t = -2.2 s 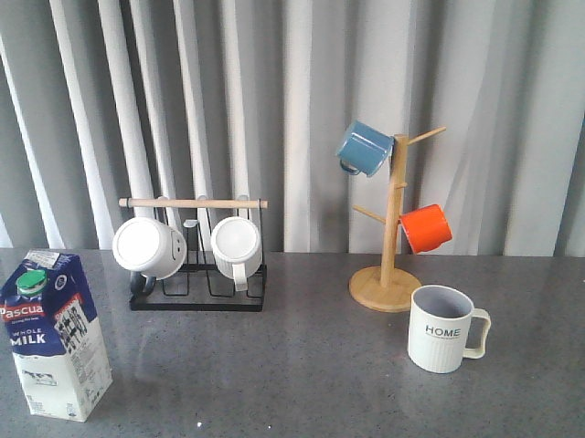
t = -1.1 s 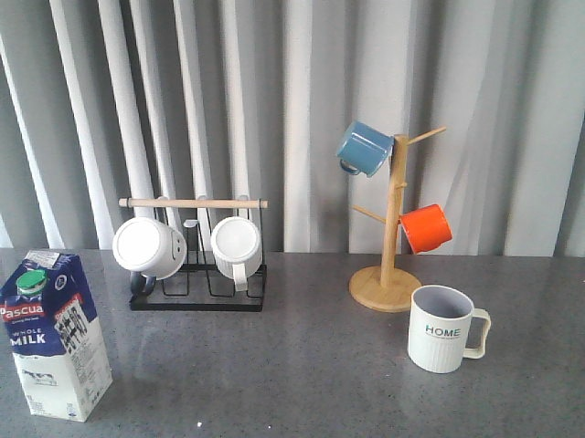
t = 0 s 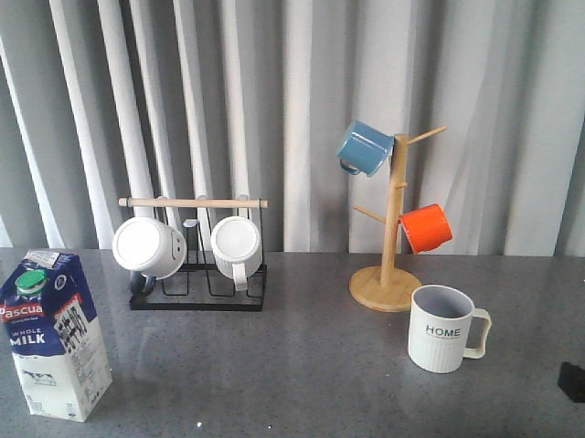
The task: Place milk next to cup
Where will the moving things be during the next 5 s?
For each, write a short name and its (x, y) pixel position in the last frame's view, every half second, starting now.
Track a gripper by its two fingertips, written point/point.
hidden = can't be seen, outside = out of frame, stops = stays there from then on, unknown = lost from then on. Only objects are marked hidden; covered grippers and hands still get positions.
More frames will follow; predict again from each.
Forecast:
white HOME mug: (445, 328) (445, 328) (445, 328) (445, 328) (445, 328) (445, 328) (445, 328) (440, 330) (371, 333) (313, 350) (307, 362)
robot's left gripper: outside outside/(1, 285) stops
robot's right gripper: outside (526, 316)/outside (523, 291)/(580, 289) (481, 345)/(526, 335) (510, 351)/(556, 348) (503, 340)/(547, 340) (489, 342)/(531, 341) (481, 327)/(505, 328) (398, 309)/(400, 309) (347, 336)/(348, 336) (336, 348)/(349, 346)

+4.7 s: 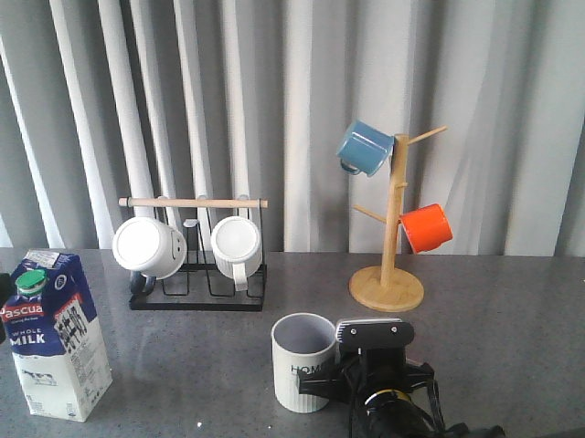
blue and white milk carton: (57, 336) (57, 336) (57, 336) (57, 336) (57, 336) (57, 336) (57, 336) (57, 336) (53, 334) (48, 327) (95, 318)
robot's left gripper: outside/(3, 285) outside/(3, 285) outside/(3, 285) outside/(3, 285) outside/(3, 285) outside/(3, 279) outside/(40, 218) (12, 271)/(72, 271) (42, 298)/(70, 297) (42, 296)/(70, 295) (4, 249)/(36, 245)
robot's right gripper: (346, 345)/(349, 344) (339, 361)/(359, 358) (385, 327)/(406, 318) (578, 199)/(581, 199) (583, 202)/(583, 202) stops

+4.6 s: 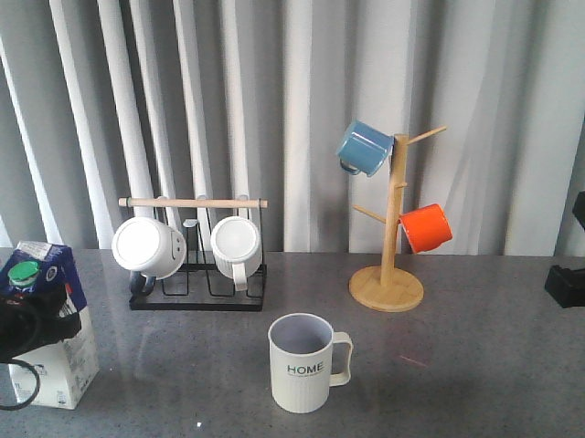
blue and white milk carton: (48, 325) (106, 316) (165, 307) (204, 308) (215, 321) (221, 330) stops
robot's left gripper: (41, 292)/(68, 291) (5, 257)/(38, 251) (130, 254)/(160, 249) (197, 286)/(226, 284) (211, 302)/(239, 298) (208, 299)/(235, 296) (208, 300)/(236, 297) (197, 291)/(255, 290) (141, 170)/(143, 170) (118, 112)/(118, 112) (74, 327)/(74, 327)

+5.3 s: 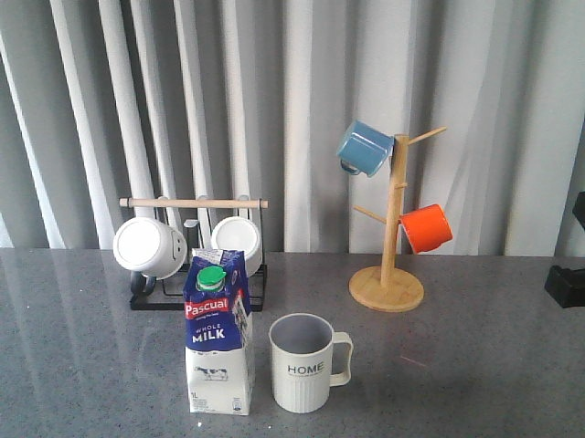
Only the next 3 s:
robot's right gripper: (583, 202)/(583, 202) (583, 205)/(583, 205) (583, 205)/(583, 205) (583, 205)/(583, 205) (583, 205)/(583, 205) (583, 206)/(583, 206) outside

